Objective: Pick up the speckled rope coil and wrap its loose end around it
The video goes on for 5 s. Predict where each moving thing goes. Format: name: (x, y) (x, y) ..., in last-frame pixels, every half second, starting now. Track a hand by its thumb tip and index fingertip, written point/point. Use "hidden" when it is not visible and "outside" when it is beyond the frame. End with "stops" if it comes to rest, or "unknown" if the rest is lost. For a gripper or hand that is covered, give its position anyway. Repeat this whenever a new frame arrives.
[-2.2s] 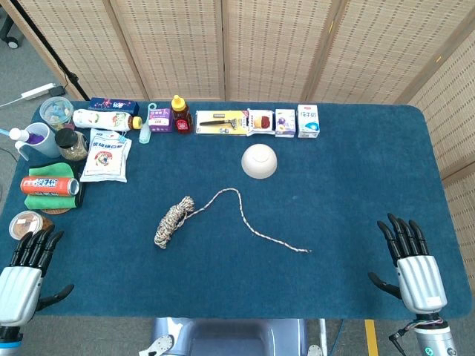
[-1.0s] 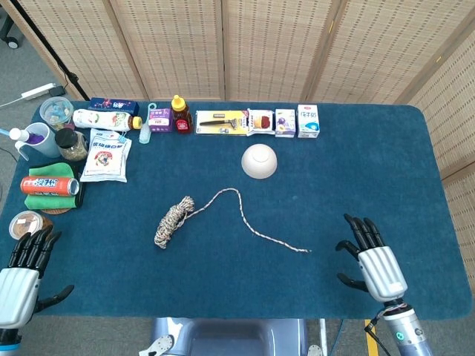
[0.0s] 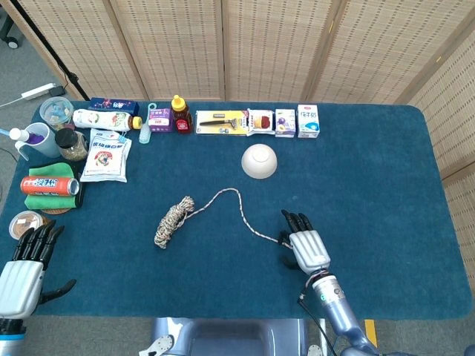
right robot hand: (284, 259)/(281, 243) (275, 252)/(274, 240) (271, 248)/(271, 237) (271, 246)/(270, 237) (271, 243)/(271, 237) stops

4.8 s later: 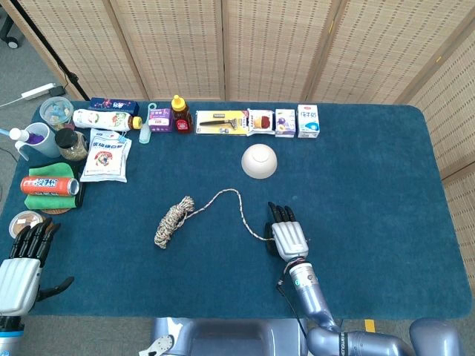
speckled rope coil: (180, 220) (180, 220) (180, 220) (180, 219) (180, 219) (180, 218) (181, 217) (184, 213) (187, 207) (187, 203) (196, 203)
left robot hand: (73, 278)/(60, 223) (80, 266)/(68, 212) (107, 245)/(99, 192) (151, 241)/(151, 190) (165, 242)/(162, 192) (162, 239)/(158, 191) (161, 237)/(160, 201) (163, 230)/(166, 206) (165, 221)/(170, 205) (163, 215)/(168, 199) (171, 210)/(178, 195)
right robot hand: (268, 241)/(267, 237) (270, 240)/(269, 236) (274, 237)/(273, 234) (279, 235)/(277, 231) (280, 234)/(278, 230) (280, 233)/(279, 229) (280, 233)/(278, 229) (280, 233)/(278, 230) (280, 234)/(278, 230) (278, 235)/(277, 232) (269, 242)/(267, 237)

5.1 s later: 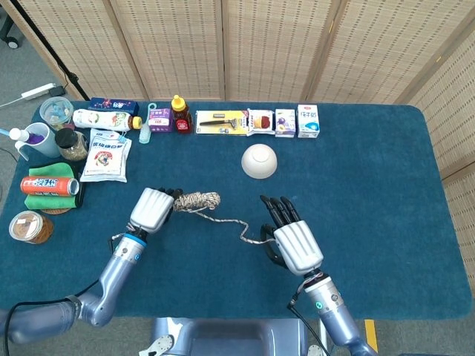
speckled rope coil: (198, 203) (210, 205) (216, 219) (217, 222) (222, 232) (224, 239) (224, 241) (223, 241) (225, 220) (227, 199) (225, 184)
left robot hand: (173, 209)/(181, 194) (186, 210)/(196, 194) (194, 222)/(204, 208) (194, 227)/(206, 213) (198, 235)/(211, 222) (200, 238)/(213, 227) (199, 240)/(213, 230) (196, 237)/(212, 231) (196, 223)/(214, 212) (200, 206)/(215, 191) (199, 194)/(212, 179)
right robot hand: (266, 243)/(264, 239) (246, 247)/(244, 243) (229, 206)/(227, 202) (229, 168)/(228, 163) (236, 147)/(235, 143) (237, 132)/(236, 128) (242, 128)/(242, 124) (251, 143)/(251, 139) (260, 166)/(259, 161) (263, 187)/(262, 182) (265, 202)/(263, 197)

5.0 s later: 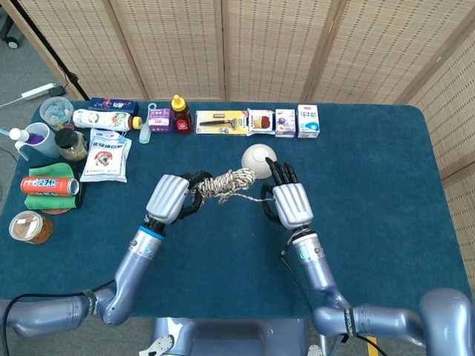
speckled rope coil: (225, 184) (219, 177) (212, 172) (213, 172) (221, 185) (223, 204) (222, 217) (225, 230) (228, 237) (234, 242) (238, 236)
left robot hand: (199, 194)/(212, 179) (195, 188)/(205, 171) (187, 184)/(196, 167) (189, 183)/(198, 167) (198, 194)/(208, 178) (200, 210)/(210, 195) (199, 219)/(206, 204) (203, 228)/(214, 216) (203, 233)/(218, 223) (206, 237)/(223, 229) (209, 232)/(226, 223)
right robot hand: (265, 202)/(263, 197) (262, 212)/(260, 208) (257, 219)/(255, 215) (243, 228)/(241, 223) (218, 231)/(216, 226) (208, 214)/(206, 208) (211, 195)/(208, 190) (213, 188)/(211, 184) (229, 171)/(229, 167) (244, 170)/(243, 166) (238, 189)/(237, 185)

